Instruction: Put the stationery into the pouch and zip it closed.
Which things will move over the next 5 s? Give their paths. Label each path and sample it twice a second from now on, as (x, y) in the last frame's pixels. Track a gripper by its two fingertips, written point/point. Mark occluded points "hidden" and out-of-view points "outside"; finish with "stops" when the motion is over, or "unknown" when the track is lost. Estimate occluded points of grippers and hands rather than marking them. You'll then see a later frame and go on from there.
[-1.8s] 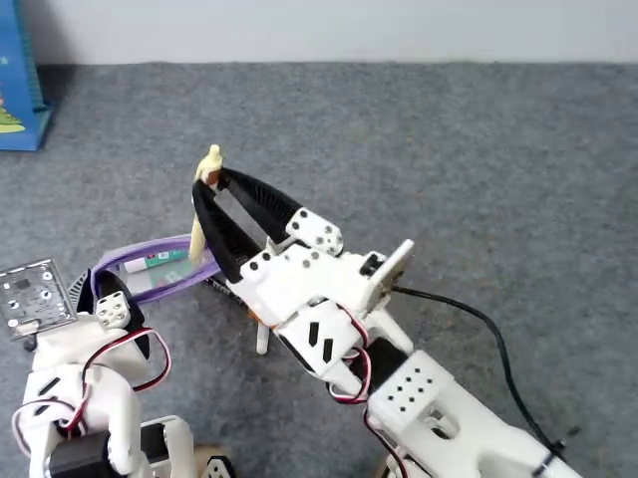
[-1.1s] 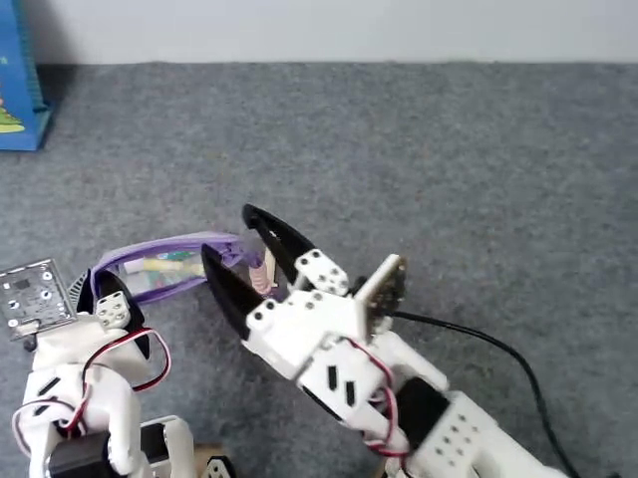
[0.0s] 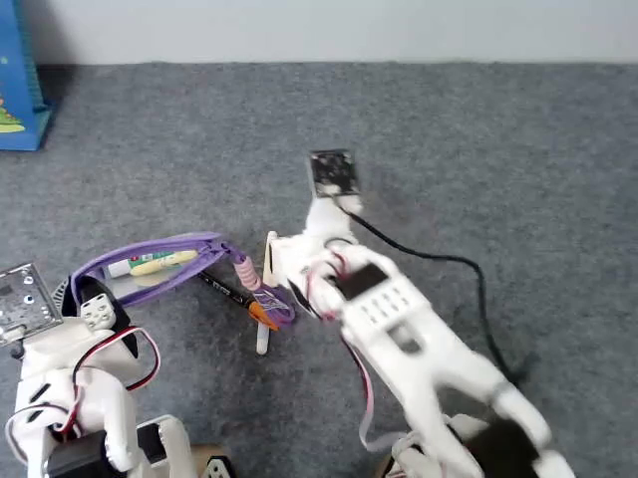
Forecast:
purple-trimmed mesh zipper pouch: (149, 269) (149, 269) (149, 269) (149, 269) (149, 269) (149, 269) (149, 269) (149, 269) (135, 272) (113, 277) (105, 279)
pale yellow pen: (164, 263) (164, 263) (164, 263) (164, 263) (164, 263) (164, 263) (164, 263) (164, 262) (152, 263) (131, 265) (123, 267)
white and cream pen: (267, 293) (267, 293) (289, 297) (292, 288) (266, 259) (233, 233) (189, 233) (166, 252) (131, 272) (111, 279) (103, 282)
green and white glue stick: (141, 263) (141, 263) (141, 263) (141, 263) (141, 263) (141, 263) (141, 263) (141, 262) (131, 263) (112, 266) (104, 268)
left gripper: (71, 276)/(81, 277) (71, 276)/(81, 277) (71, 276)/(81, 277) (71, 276)/(81, 277) (71, 276)/(81, 277) (71, 276)/(81, 277) (71, 276)/(81, 277) (71, 276)/(81, 277) (58, 281)/(68, 281) (38, 289)/(49, 288) (30, 293)/(42, 292)
right gripper: (277, 254)/(319, 242) (258, 267)/(284, 261) (278, 263)/(296, 259) (281, 253)/(296, 248) (259, 232)/(279, 222) (230, 217)/(255, 202) (188, 223)/(220, 206) (204, 230)/(244, 207) (264, 251)/(311, 228) (271, 292)/(308, 274) (256, 318)/(278, 300)

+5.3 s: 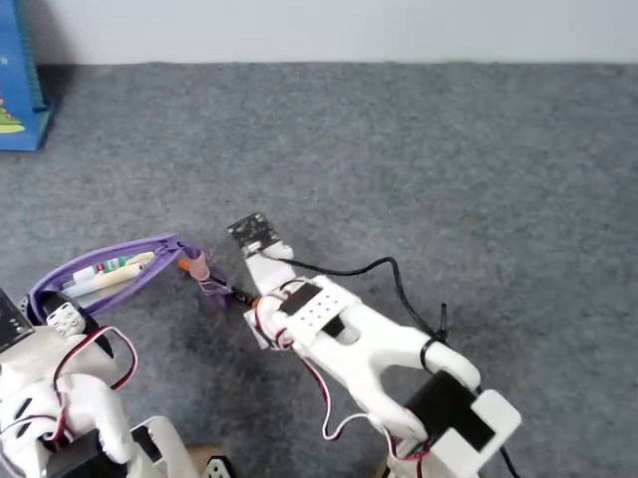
purple-trimmed mesh zipper pouch: (105, 279) (105, 279) (105, 279) (109, 279) (110, 279) (112, 277) (128, 270) (150, 263) (155, 262) stops
pale yellow pen: (123, 267) (123, 267) (123, 267) (127, 266) (128, 266) (131, 265) (146, 259) (164, 253) stops
white and cream pen: (103, 282) (103, 282) (103, 282) (105, 281) (106, 281) (107, 280) (119, 273) (139, 262) (144, 260) stops
black marker with orange caps: (231, 291) (281, 286) (338, 328) (338, 328) (338, 328) (338, 327) (328, 318) (286, 292) (252, 249) (216, 219) (178, 230)
left gripper: (30, 293)/(42, 292) (30, 293)/(42, 292) (30, 293)/(42, 292) (34, 290)/(46, 289) (35, 290)/(47, 289) (38, 288)/(50, 287) (56, 281)/(68, 278) (80, 271)/(92, 271) (85, 269)/(97, 270) stops
right gripper: (259, 312)/(269, 302) (295, 316)/(306, 309) (352, 358)/(367, 347) (327, 334)/(353, 312) (306, 311)/(332, 291) (312, 300)/(323, 292) (295, 278)/(308, 270) (260, 255)/(280, 244) (240, 214)/(265, 203) (212, 193)/(240, 181) (187, 200)/(215, 184)

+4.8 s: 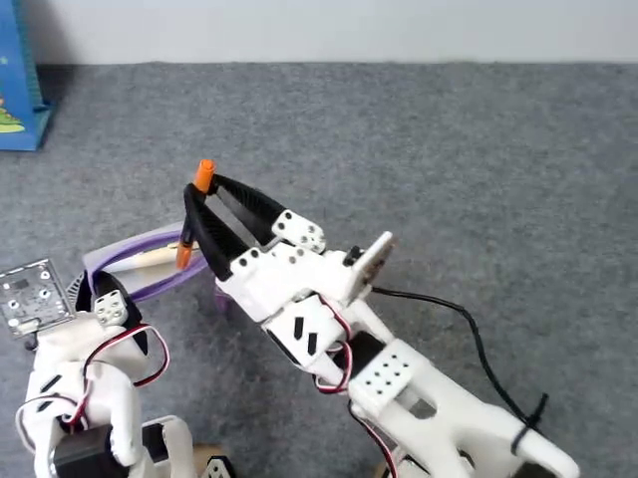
black marker with orange caps: (194, 214) (154, 255) (146, 263) (145, 263) (144, 264) (142, 264) (142, 264) (142, 264) (142, 264) (142, 264) (150, 263)
left gripper: (86, 270)/(98, 271) (86, 270)/(98, 271) (86, 270)/(98, 271) (84, 271)/(96, 272) (81, 272)/(93, 273) (80, 273)/(92, 274) (79, 273)/(91, 274) (79, 274)/(91, 275) (79, 274)/(91, 275) (80, 273)/(92, 274) (90, 273)/(116, 271)
right gripper: (188, 186)/(213, 176) (184, 221)/(217, 195) (241, 261)/(275, 244) (244, 271)/(272, 260) (229, 274)/(252, 265) (218, 274)/(236, 266) (212, 270)/(229, 260) (208, 266)/(226, 255) (212, 261)/(236, 247) (221, 250)/(238, 238) (229, 244)/(248, 233)

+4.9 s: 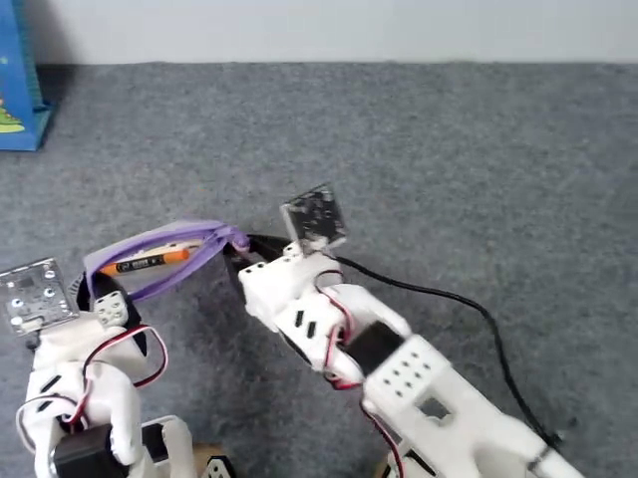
purple-trimmed mesh zipper pouch: (157, 260) (174, 258) (206, 234) (226, 247) (245, 260) (251, 268) (240, 267) (237, 265) (238, 260) (240, 255) (225, 267)
white and cream pen: (147, 256) (171, 257) hidden hidden hidden hidden hidden hidden hidden hidden hidden
black marker with orange caps: (145, 263) (169, 265) (234, 242) hidden hidden hidden hidden hidden hidden hidden hidden
left gripper: (86, 272)/(97, 272) (109, 277)/(192, 266) (85, 290)/(182, 279) (110, 265)/(199, 258) (135, 240)/(215, 237) (151, 243)/(233, 250) (167, 278)/(260, 306) (190, 288)/(277, 328) (200, 285)/(268, 317) (209, 282)/(259, 306) (204, 278)/(266, 309)
right gripper: (226, 247)/(245, 236) (242, 232)/(260, 219) (255, 185)/(274, 166) (260, 217)/(278, 197) (265, 248)/(283, 228) (265, 266)/(283, 246) (258, 262)/(276, 240) (256, 259)/(274, 237) (264, 265)/(282, 245) (272, 272)/(291, 252) (270, 285)/(287, 266)

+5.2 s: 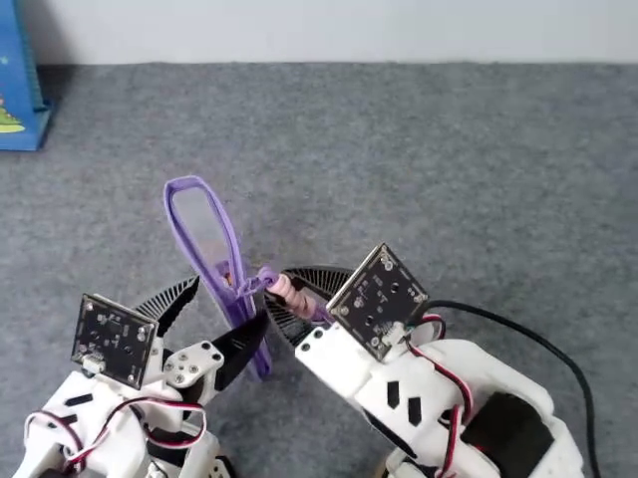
purple-trimmed mesh zipper pouch: (219, 273) (227, 251) (218, 256) (209, 262) (200, 267) (195, 271) (190, 275) (185, 278) stops
left gripper: (198, 276)/(266, 310) (177, 263)/(228, 278) (176, 265)/(220, 276) (175, 267)/(212, 274) (172, 270)/(203, 273) (164, 276)/(193, 276) (156, 281)/(182, 279) (150, 286)/(173, 282) stops
right gripper: (265, 291)/(282, 272) (265, 296)/(282, 276) (261, 303)/(277, 283) (256, 310)/(272, 289) (249, 319)/(266, 296) (235, 335)/(257, 302) (221, 351)/(248, 309) (208, 362)/(238, 315) (200, 356)/(223, 321) (191, 350)/(208, 328) (193, 354)/(212, 325)

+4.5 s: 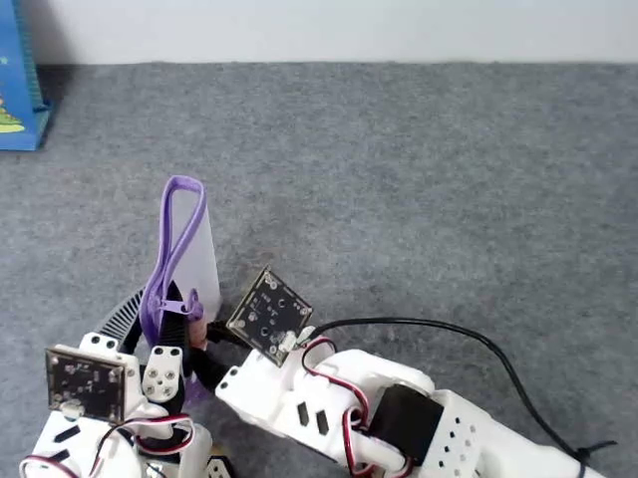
left gripper: (150, 286)/(173, 282) (150, 286)/(173, 282) (150, 286)/(173, 282) (150, 286)/(173, 282) (145, 285)/(168, 281) (141, 284)/(163, 280) (146, 283)/(166, 280) (161, 280)/(179, 280) (162, 280)/(180, 280) (168, 279)/(185, 283) (170, 279)/(187, 283)
right gripper: (191, 350)/(208, 328) (193, 354)/(212, 325) (195, 359)/(216, 322) (195, 342)/(219, 303) (190, 333)/(215, 296) (186, 333)/(211, 297) (185, 333)/(210, 297) (189, 331)/(211, 299) (200, 330)/(219, 310) (225, 279)/(240, 258) (230, 245)/(242, 218)

